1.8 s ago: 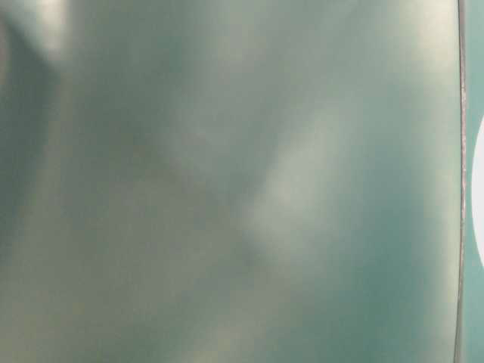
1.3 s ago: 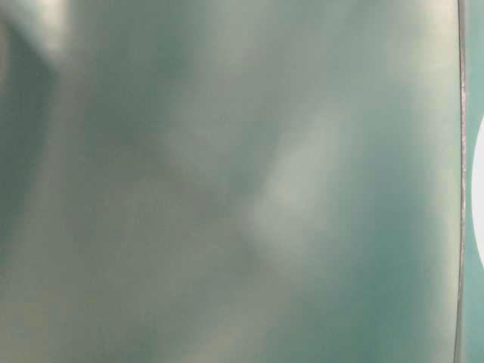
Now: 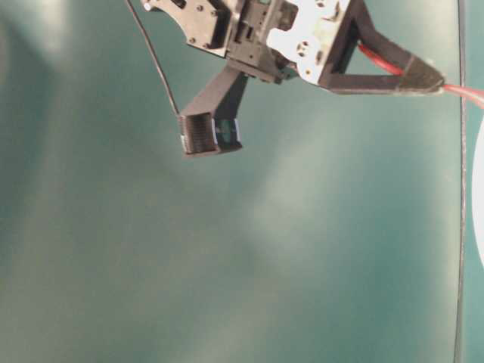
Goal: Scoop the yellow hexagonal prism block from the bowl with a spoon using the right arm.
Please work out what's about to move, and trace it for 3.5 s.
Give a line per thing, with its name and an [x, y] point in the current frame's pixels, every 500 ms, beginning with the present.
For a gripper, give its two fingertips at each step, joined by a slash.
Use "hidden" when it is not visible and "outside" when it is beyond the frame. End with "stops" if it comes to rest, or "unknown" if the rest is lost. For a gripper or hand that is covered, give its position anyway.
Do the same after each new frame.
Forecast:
red plastic spoon: [466, 92] hidden hidden hidden hidden [465, 168] [381, 152] [312, 139]
black robot gripper: [444, 86]/[442, 82] [464, 106]/[463, 102] [482, 126]/[482, 122] [482, 168]/[482, 164] [481, 176]/[482, 172] [453, 154]/[456, 150] [368, 131]/[372, 127] [298, 113]/[303, 109]

